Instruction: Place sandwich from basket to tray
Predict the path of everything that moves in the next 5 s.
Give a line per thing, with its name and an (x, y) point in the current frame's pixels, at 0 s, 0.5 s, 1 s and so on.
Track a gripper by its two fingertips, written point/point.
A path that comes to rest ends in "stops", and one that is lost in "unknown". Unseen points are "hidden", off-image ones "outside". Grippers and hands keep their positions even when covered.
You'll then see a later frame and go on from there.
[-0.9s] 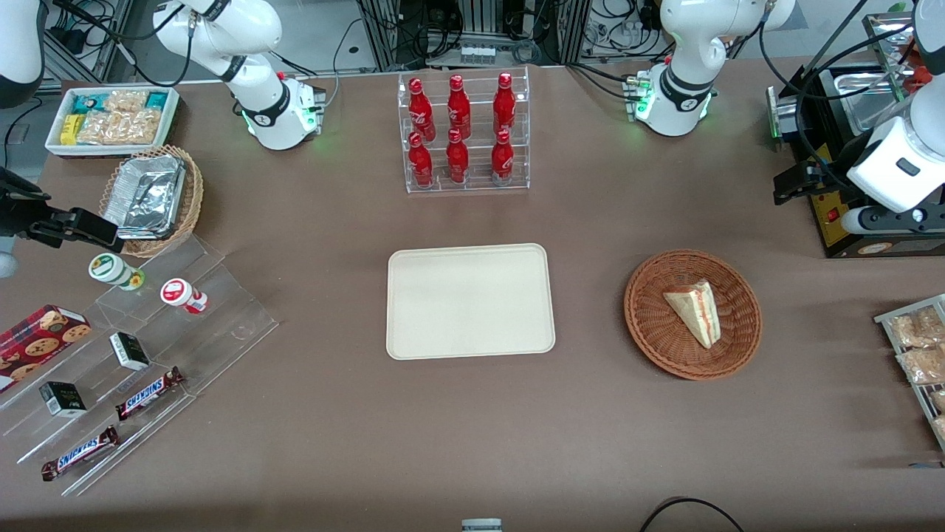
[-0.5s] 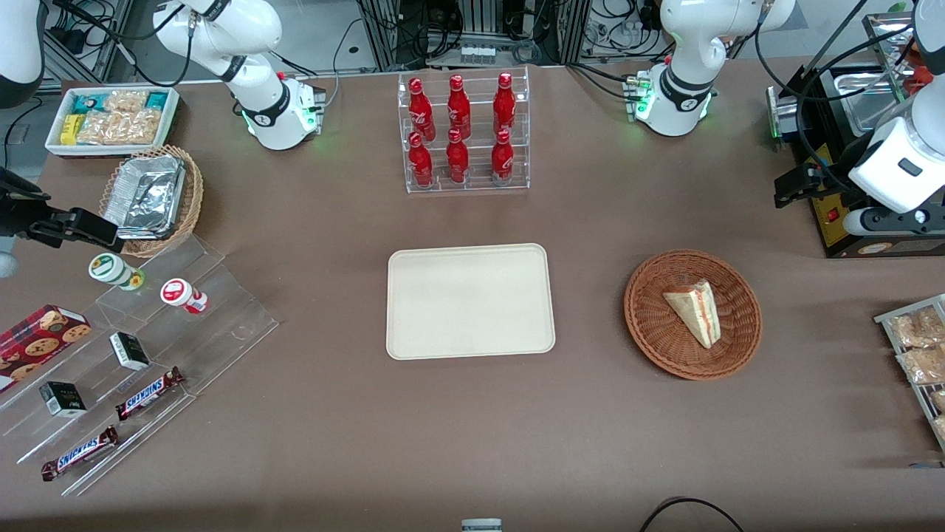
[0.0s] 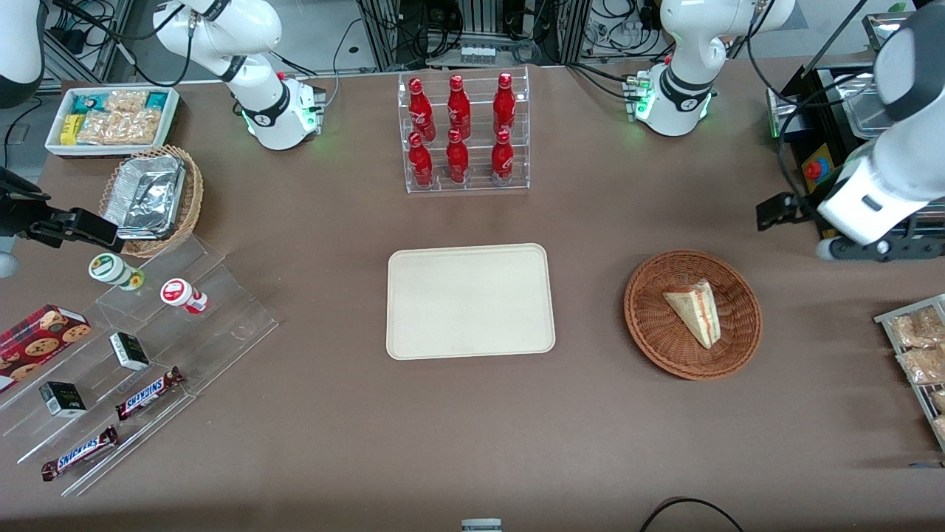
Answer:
triangular sandwich: (697, 312) (697, 312) (697, 312) (697, 312) (697, 312) (697, 312) (697, 312) (698, 312) (701, 313) (674, 313) (607, 313)
gripper: (762, 225)/(819, 224) (732, 258)/(782, 258) (715, 272)/(761, 272) (705, 284)/(746, 275) (692, 299)/(725, 278) (682, 299)/(715, 279) (680, 306)/(713, 287) (681, 306)/(704, 292) (694, 298)/(704, 293) (671, 297)/(678, 295) (595, 286)/(602, 285)

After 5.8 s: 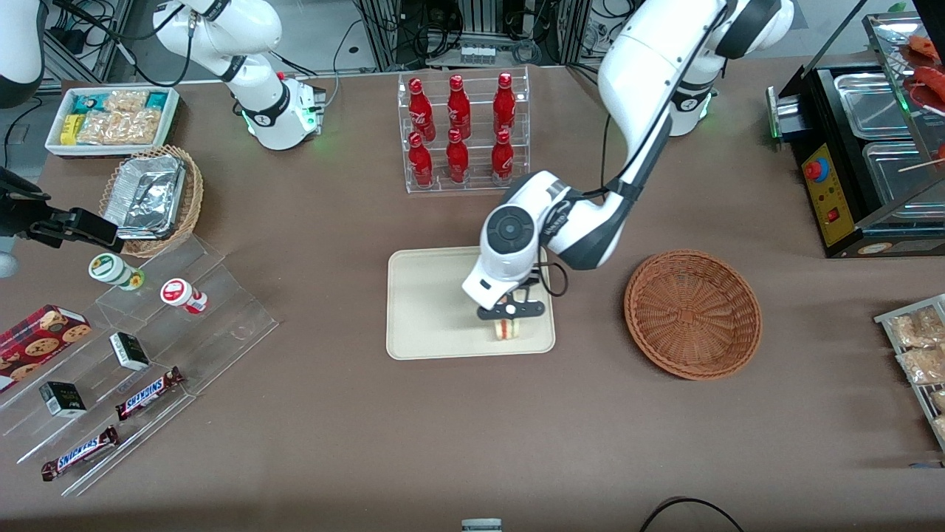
triangular sandwich: (505, 312) (480, 301) (467, 296) stops
gripper: (502, 290)/(509, 289) (474, 275)/(481, 275) (462, 273)/(469, 273) (465, 280)/(472, 279) (464, 281)/(473, 279) (448, 283)/(484, 277) (445, 271)/(486, 264) (470, 265)/(515, 256) (550, 279)/(600, 276) (659, 261)/(713, 273) (725, 251)/(782, 260)

